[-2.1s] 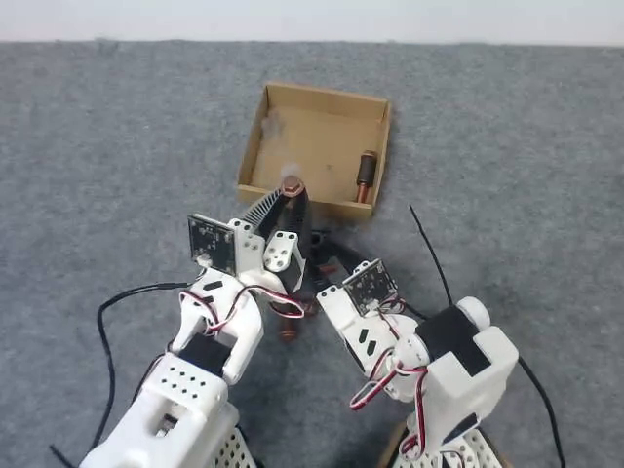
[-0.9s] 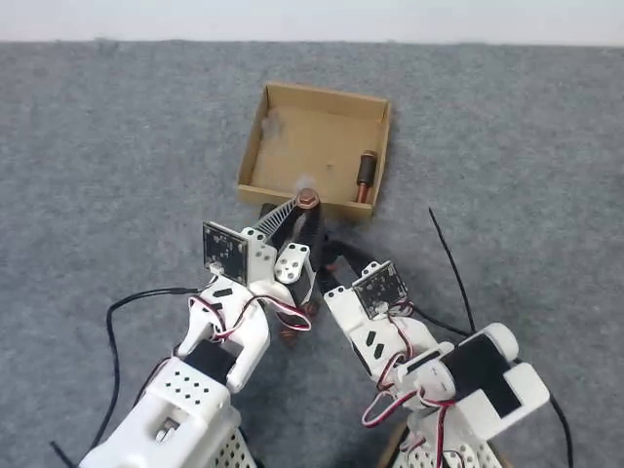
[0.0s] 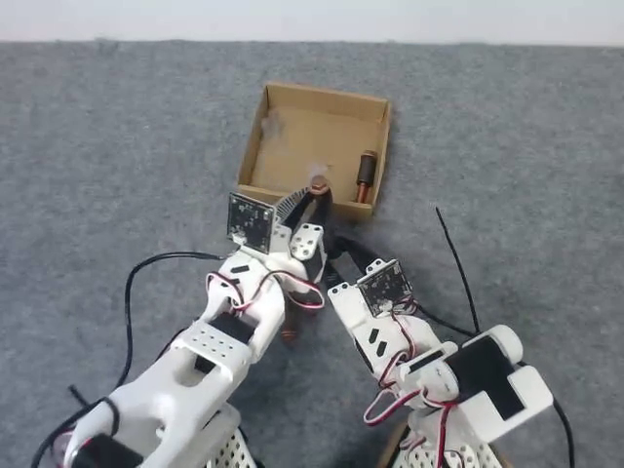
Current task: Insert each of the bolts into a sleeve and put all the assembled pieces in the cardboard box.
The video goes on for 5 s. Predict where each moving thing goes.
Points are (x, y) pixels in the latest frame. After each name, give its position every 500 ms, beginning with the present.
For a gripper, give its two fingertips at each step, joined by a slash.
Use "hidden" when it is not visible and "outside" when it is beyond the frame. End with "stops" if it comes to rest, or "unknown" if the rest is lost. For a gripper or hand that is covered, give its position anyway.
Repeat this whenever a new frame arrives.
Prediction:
copper bolt: (318, 199) (308, 196) (315, 197) (318, 193) (322, 189) (331, 193) (337, 199) (338, 206) (338, 214) (341, 219) (347, 222)
black sleeve: (328, 240) (328, 241) (335, 234) (335, 235) (335, 235) (341, 234) (347, 232) (348, 222) stops
left gripper: (312, 189)/(327, 191) (302, 185)/(316, 186) (310, 186)/(324, 188) (313, 183)/(327, 184) (316, 179)/(331, 181) (325, 182)/(340, 184) (332, 188)/(345, 190) (334, 195)/(347, 197) (333, 201)/(347, 204) (336, 207)/(350, 210) (342, 212)/(357, 216)
right gripper: (319, 244)/(336, 237) (320, 246)/(337, 239) (327, 238)/(344, 231) (327, 238)/(344, 231) (327, 238)/(344, 232) (332, 237)/(350, 230) (339, 235)/(356, 228) (340, 226)/(357, 220) stops

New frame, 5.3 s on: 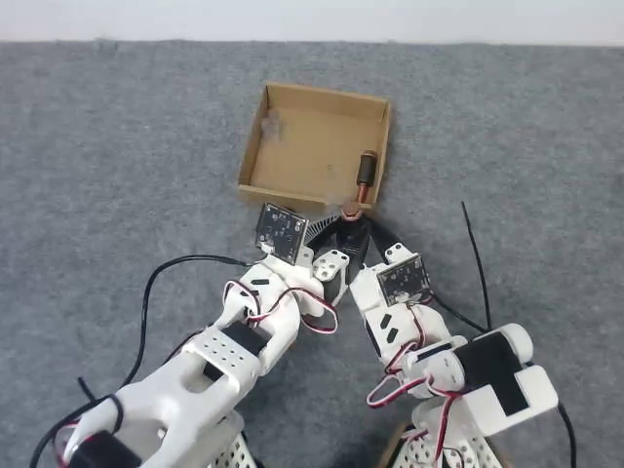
copper bolt: (351, 224) (353, 225) (359, 224) (367, 225) (387, 215) (386, 173) (361, 114) (344, 120) (345, 160) (345, 171) (342, 172)
black sleeve: (353, 221) (354, 222) (360, 222) (367, 224) (387, 214) (386, 170) (361, 110) (343, 110) (344, 152) (344, 162) (341, 163)
left gripper: (345, 214)/(361, 219) (335, 213)/(355, 218) (275, 205)/(302, 208) (189, 220)/(217, 213) (174, 243)/(201, 235) (179, 245)/(199, 241) (184, 247)/(190, 247) (184, 247)/(190, 247) (189, 246)/(195, 247) stops
right gripper: (345, 224)/(363, 218) (346, 225)/(364, 219) (351, 224)/(370, 218) (357, 224)/(376, 218) (377, 213)/(397, 208) (376, 170)/(395, 166) (352, 113)/(371, 108) (336, 113)/(354, 108) (337, 153)/(354, 150) (336, 155)/(356, 152) (345, 157)/(367, 153)

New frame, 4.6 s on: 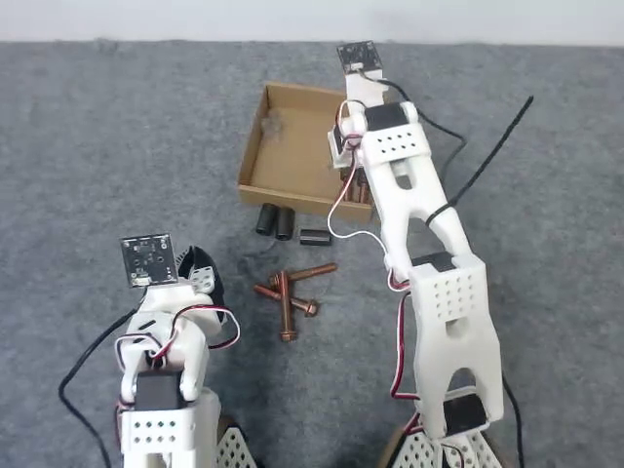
right gripper: (335, 154)/(357, 151) (348, 157)/(370, 154) (360, 173)/(382, 169) (382, 248)/(405, 240) (335, 307)/(343, 288) (323, 276)/(328, 255) (315, 253)/(318, 231) (314, 246)/(316, 225) (314, 242)/(316, 224) (320, 231)/(326, 216) (343, 220)/(354, 208)

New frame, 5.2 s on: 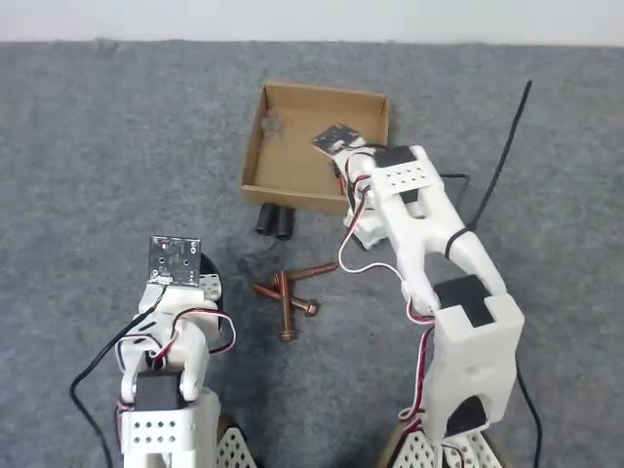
left gripper: (193, 252)/(200, 253) (193, 252)/(200, 253) (193, 252)/(200, 253) (205, 256)/(212, 258) (211, 256)/(218, 258) (216, 259)/(229, 260) (237, 277)/(260, 279) (261, 294)/(286, 296) (275, 302)/(292, 302) (256, 295)/(267, 294) (220, 284)/(230, 279)
right gripper: (356, 219)/(369, 208) (391, 230)/(406, 222) (431, 269)/(448, 265) (448, 293)/(465, 290) (458, 308)/(476, 305) stops

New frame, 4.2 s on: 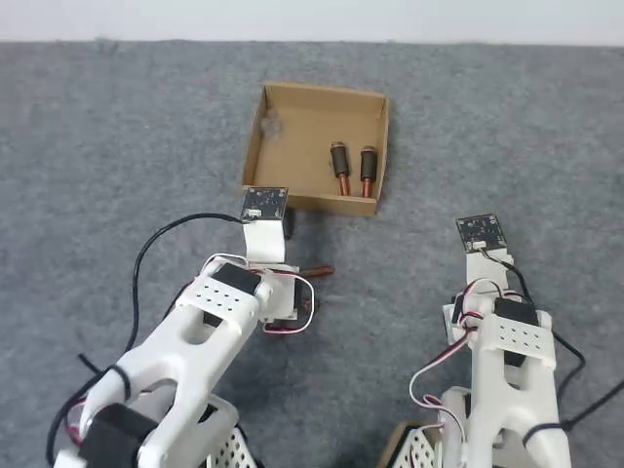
left gripper: (278, 302)/(290, 302) (241, 291)/(252, 288) (205, 279)/(215, 274) (169, 267)/(177, 259) (168, 266)/(177, 258) (165, 267)/(175, 261) (159, 280)/(170, 277) (154, 287)/(165, 286) (160, 291)/(172, 291) (162, 289)/(174, 289) (159, 284)/(173, 285)

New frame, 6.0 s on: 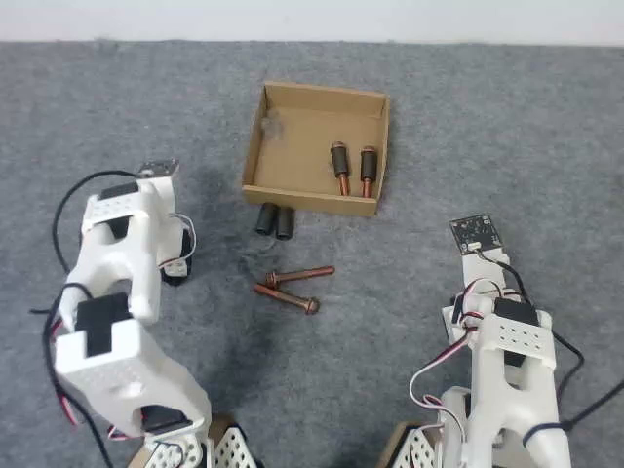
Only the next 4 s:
copper bolt: hidden (144, 260) hidden (130, 241) (130, 241) (130, 241) (133, 243) (140, 249) (147, 254)
left gripper: (152, 272)/(171, 276) (134, 244)/(158, 247) (97, 229)/(121, 232) (69, 222)/(92, 234) (78, 217)/(99, 233) (100, 219)/(121, 232) (117, 228)/(138, 242) (128, 237)/(148, 250) (139, 245)/(159, 257)

